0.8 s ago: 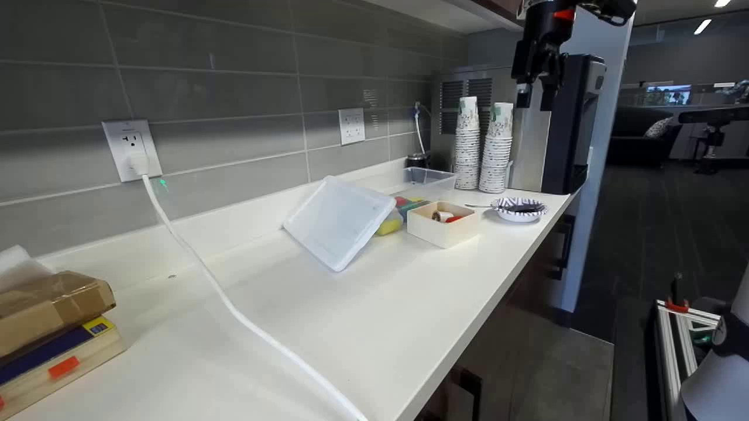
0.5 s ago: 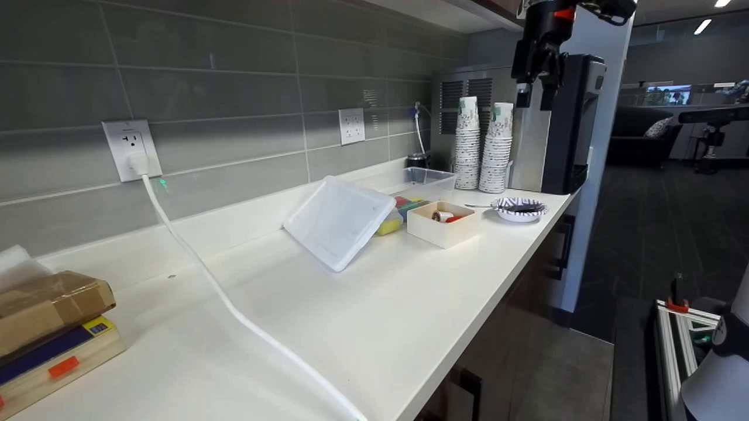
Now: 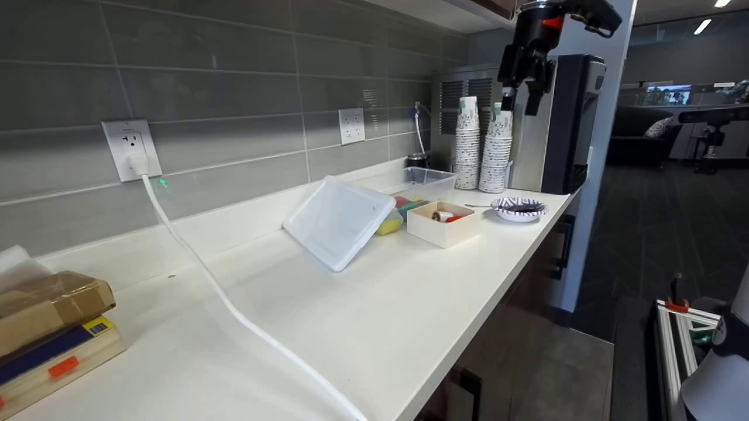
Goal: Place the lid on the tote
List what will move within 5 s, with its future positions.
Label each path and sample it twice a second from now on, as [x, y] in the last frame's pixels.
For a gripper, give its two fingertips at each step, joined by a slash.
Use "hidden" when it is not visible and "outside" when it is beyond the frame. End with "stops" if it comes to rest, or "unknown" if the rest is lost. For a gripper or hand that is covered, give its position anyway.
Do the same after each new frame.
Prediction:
translucent white plastic lid: [338, 221] [338, 221] [338, 221] [338, 221] [338, 221] [338, 221] [338, 221] [338, 220] [337, 218] [336, 212] [339, 194]
gripper: [530, 116]/[509, 113] [483, 140]/[461, 133] [438, 163]/[415, 155] [412, 178]/[389, 169] [404, 192]/[382, 183] [398, 201]/[376, 189] [392, 211]/[370, 198] [382, 211]/[372, 205] [377, 208]/[375, 207] [375, 204]/[373, 202] [374, 192]/[372, 190]

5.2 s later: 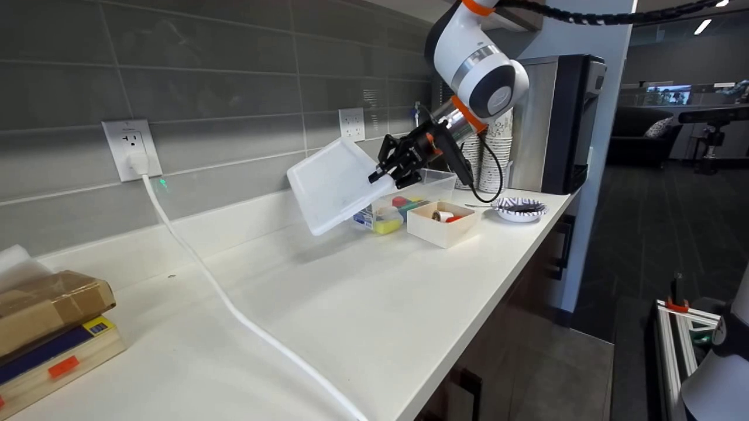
translucent white plastic lid: [339, 184] [349, 169] [353, 167] [370, 163] [396, 158] [399, 167] [398, 170] [397, 176] stops
gripper: [373, 185]/[370, 182] [373, 171]/[371, 168] [377, 168]/[375, 165] [390, 163]/[388, 160] [416, 158]/[415, 155] [417, 170]/[416, 167] [415, 171]/[414, 168] [417, 181]/[410, 162] [422, 193]/[410, 160] [429, 191]/[413, 158] [429, 180]/[411, 147]

